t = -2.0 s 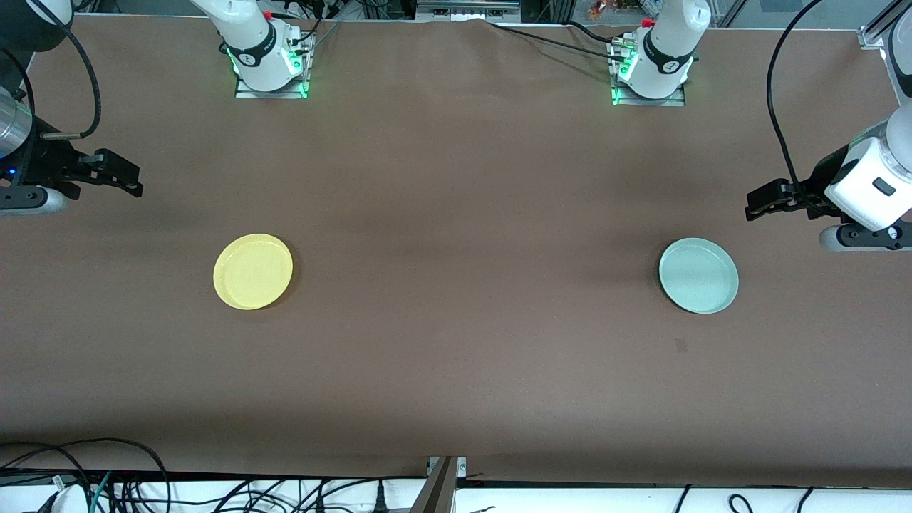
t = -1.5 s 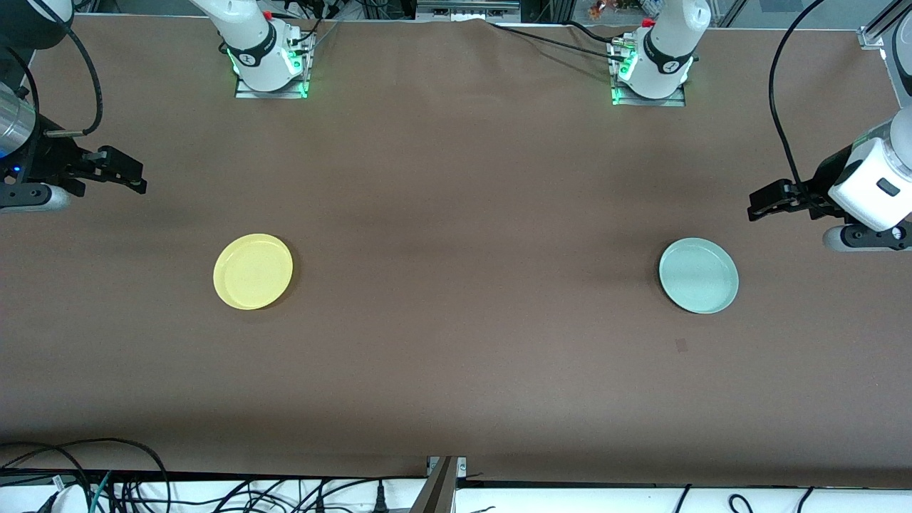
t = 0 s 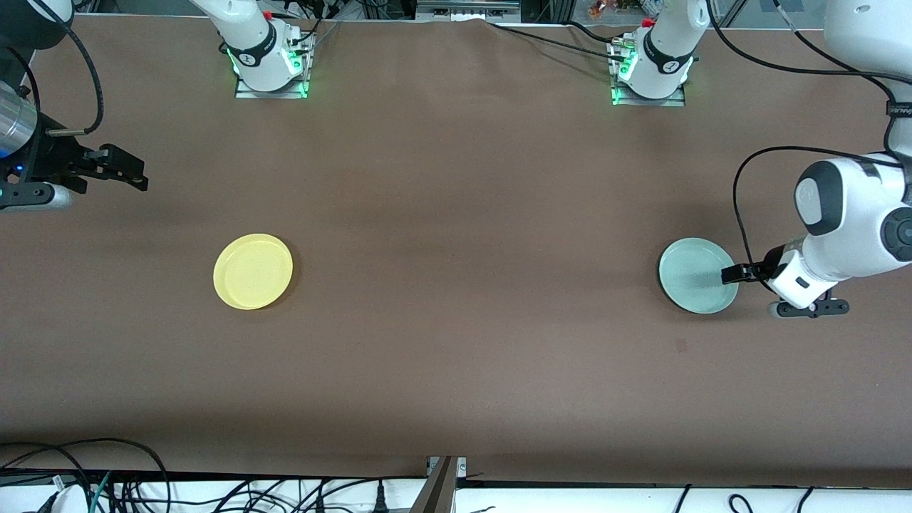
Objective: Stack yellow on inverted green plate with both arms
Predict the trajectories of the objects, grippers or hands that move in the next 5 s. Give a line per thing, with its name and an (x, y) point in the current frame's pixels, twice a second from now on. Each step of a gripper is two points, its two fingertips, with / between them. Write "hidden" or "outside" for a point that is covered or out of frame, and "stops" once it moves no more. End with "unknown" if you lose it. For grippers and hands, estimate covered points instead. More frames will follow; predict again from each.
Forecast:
pale green plate: (698, 275) (698, 275) (698, 275) (698, 275) (692, 281) (685, 288) (677, 295) (646, 303) (616, 310) (580, 303) (551, 283)
robot's left gripper: (724, 279)/(765, 277) (716, 278)/(752, 279) (713, 276)/(746, 277) (719, 275)/(746, 275) (722, 275)/(734, 275) (727, 275)/(728, 275) (715, 298)/(716, 298) (695, 311)/(696, 312) (649, 315)/(650, 315) (596, 302)/(596, 302) (556, 268)/(556, 268)

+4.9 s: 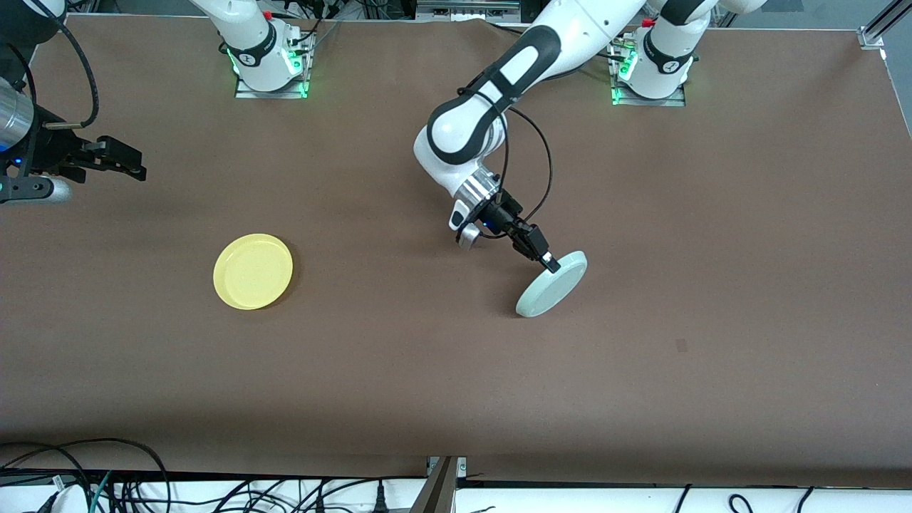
pale green plate: (551, 284) (545, 279) (539, 274) (514, 263) (488, 252) (471, 247) (469, 254) (467, 260) (467, 265) stops
robot's left gripper: (558, 270)/(558, 270) (549, 262)/(550, 262) (539, 251)/(539, 250) (528, 246)/(532, 240) (482, 229)/(505, 223) (436, 237)/(470, 229) (424, 250)/(460, 242) (431, 256)/(469, 250) (434, 262)/(473, 257) (430, 263)/(469, 258) (446, 270)/(489, 261)

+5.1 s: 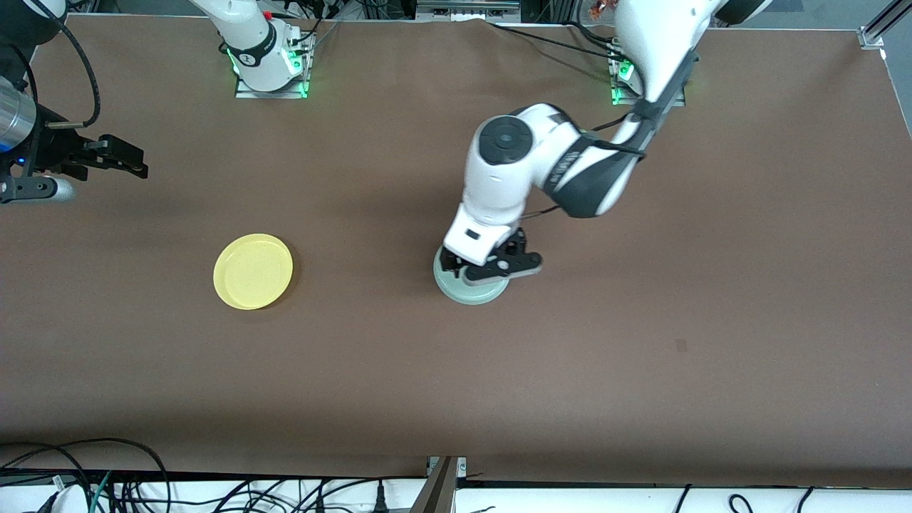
yellow plate: (254, 271) (254, 271) (254, 271) (262, 271) (285, 273) (307, 274) (345, 274) (414, 272) (472, 269) stops
robot's left gripper: (459, 271)/(503, 263) (594, 272)/(644, 267) (711, 258)/(764, 258) (769, 227)/(824, 228) (781, 220)/(837, 219) stops
robot's right gripper: (89, 175)/(143, 173) (123, 217)/(171, 216) (160, 276)/(200, 278) (202, 273)/(225, 275) (220, 269)/(223, 269) (232, 273)/(233, 273) (326, 266)/(327, 266) (433, 253)/(434, 254) (431, 259)/(432, 259) (435, 254)/(436, 254) (422, 257)/(439, 259)

